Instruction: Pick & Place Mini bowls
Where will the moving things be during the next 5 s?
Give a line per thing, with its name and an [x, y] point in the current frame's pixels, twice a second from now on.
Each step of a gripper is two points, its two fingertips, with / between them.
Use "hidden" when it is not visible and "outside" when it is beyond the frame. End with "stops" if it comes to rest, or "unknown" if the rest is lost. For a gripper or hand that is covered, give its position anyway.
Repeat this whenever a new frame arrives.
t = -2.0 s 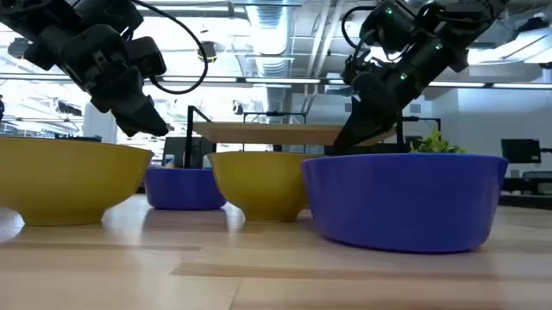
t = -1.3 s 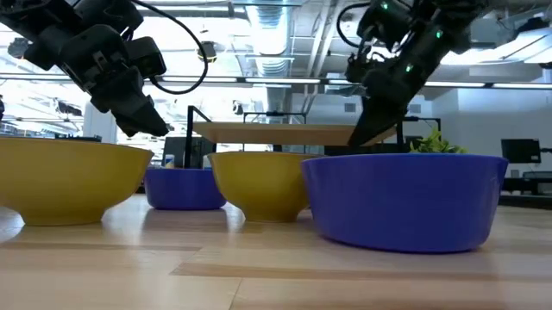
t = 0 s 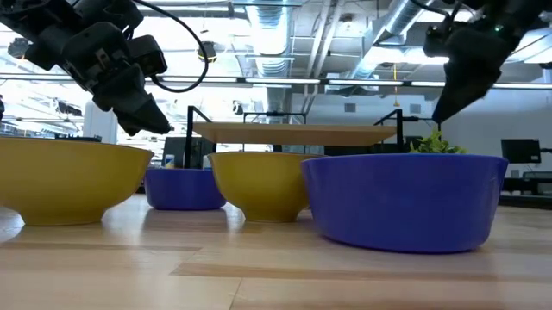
yellow bowl: hidden hidden hidden hidden hidden hidden hidden hidden hidden [443, 174] [432, 131]
robot's left gripper: [169, 131]/[166, 124] [172, 128]/[168, 121] [173, 127]/[169, 120] [173, 126]/[170, 119] [174, 126]/[170, 119] [174, 125]/[171, 117] [175, 125]/[171, 117] stops
robot's right gripper: [435, 121]/[436, 124] [438, 133]/[443, 137] [433, 139]/[436, 141] [435, 139]/[437, 142] [441, 162]/[442, 165] [429, 165]/[429, 168] [433, 191]/[432, 190] [432, 188]/[431, 187] [428, 185]/[428, 185] [427, 165]/[427, 165] [414, 129]/[414, 129]

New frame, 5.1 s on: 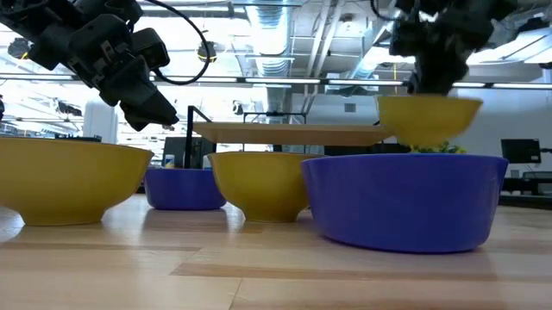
yellow bowl: [429, 120] [369, 98] [323, 86] [334, 112] [337, 114] stops
robot's left gripper: [178, 121]/[174, 114] [180, 119]/[176, 111] [180, 118]/[177, 110] [181, 117]/[177, 110] [182, 116]/[178, 108] [182, 115]/[179, 108] [183, 115]/[178, 108] [178, 110]/[171, 105] [162, 100]/[149, 96] [174, 92]/[163, 85] [80, 105]/[56, 100]
robot's right gripper: [409, 116]/[409, 116] [358, 68]/[358, 68] [332, 92]/[332, 92] [345, 112]/[346, 112] [348, 113]/[350, 114] [351, 114]/[355, 117] [350, 114]/[359, 118] [352, 102]/[362, 107] [365, 54]/[374, 62] [373, 17]/[375, 31] [386, 10]/[384, 29]

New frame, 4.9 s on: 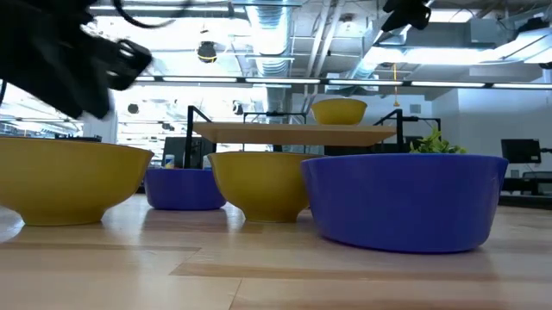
yellow bowl: [62, 179] [62, 179] [62, 179] [62, 179] [62, 179] [62, 179] [62, 179] [62, 179] [65, 179] [72, 180] [50, 159]
robot's left gripper: [110, 116]/[89, 114] [53, 120]/[14, 113] [41, 156]/outside [37, 175]/outside [40, 177]/outside [41, 176]/outside [40, 176]/outside [41, 176]/outside [47, 165]/outside [36, 166]/outside outside
robot's right gripper: [385, 14]/[383, 31] outside/[381, 17] outside/[385, 9] outside/[385, 9] outside/[385, 9] outside/[384, 10] outside/[384, 12] outside/[387, 6] outside/[388, 4] outside/[389, 4] outside/[384, 0]

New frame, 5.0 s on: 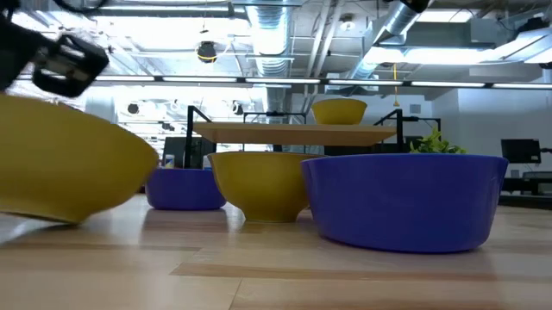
yellow bowl: [50, 159] [96, 113] [169, 60] [231, 58] [255, 71] [263, 70] [270, 72] [275, 71] [279, 73] [284, 78] [293, 81]
robot's left gripper: outside outside outside [209, 47]/[209, 47] [235, 59]/[235, 59] [248, 59]/[248, 59] [259, 57]/[259, 57] [269, 43]/[269, 44] [273, 35]/[271, 36] [271, 39]/[265, 44] [266, 51]/[257, 57]
robot's right gripper: outside/[384, 0] outside outside/[293, 10] [279, 5]/[280, 24] [284, 61]/[288, 75] [286, 63]/[289, 75] [289, 72]/[291, 80] [290, 78]/[290, 79] [295, 80]/[295, 80] [301, 83]/[301, 83] [308, 84]/[308, 84]

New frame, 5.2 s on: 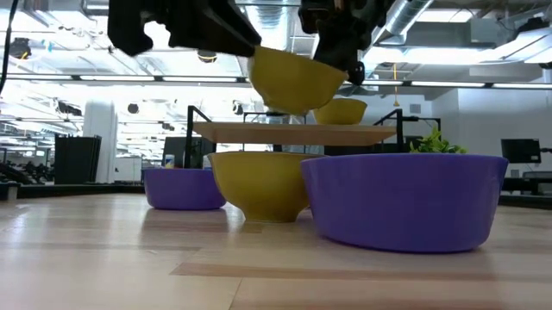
yellow bowl: [297, 80] [310, 42] [325, 25] [334, 64] [337, 95] [340, 104] stops
robot's left gripper: [264, 45]/[255, 52] [228, 3]/[221, 1] [202, 4]/outside [182, 3]/outside [177, 33]/[170, 29] [179, 30]/[172, 25] stops
robot's right gripper: [310, 80]/[310, 81] [319, 50]/[319, 50] [339, 31]/[339, 31] [349, 57]/[349, 57] [353, 98]/[353, 98] [357, 104]/[357, 104] [354, 102]/[358, 105] [352, 97]/[357, 100] [374, 85]/[378, 83] [369, 90]/[370, 89] [372, 81]/[373, 80]

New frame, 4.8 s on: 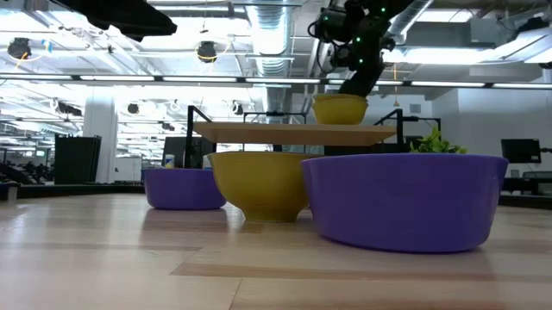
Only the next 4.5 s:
robot's left gripper: [180, 29]/[173, 24] [180, 29]/[173, 24] [181, 36]/[174, 32] [182, 35]/[176, 31] [183, 35]/[176, 31] [183, 35]/[177, 29] [183, 34]/[177, 28] [185, 37]/[179, 31] [182, 64]/[170, 55] [198, 104]/[181, 101]
robot's right gripper: [369, 91]/[370, 90] [364, 75]/[365, 75] [351, 100]/[351, 100] [353, 107]/[353, 107] [359, 89]/[359, 89] [385, 75]/[385, 75] [383, 86]/[383, 86] [381, 84]/[381, 84] [380, 50]/[380, 50] outside

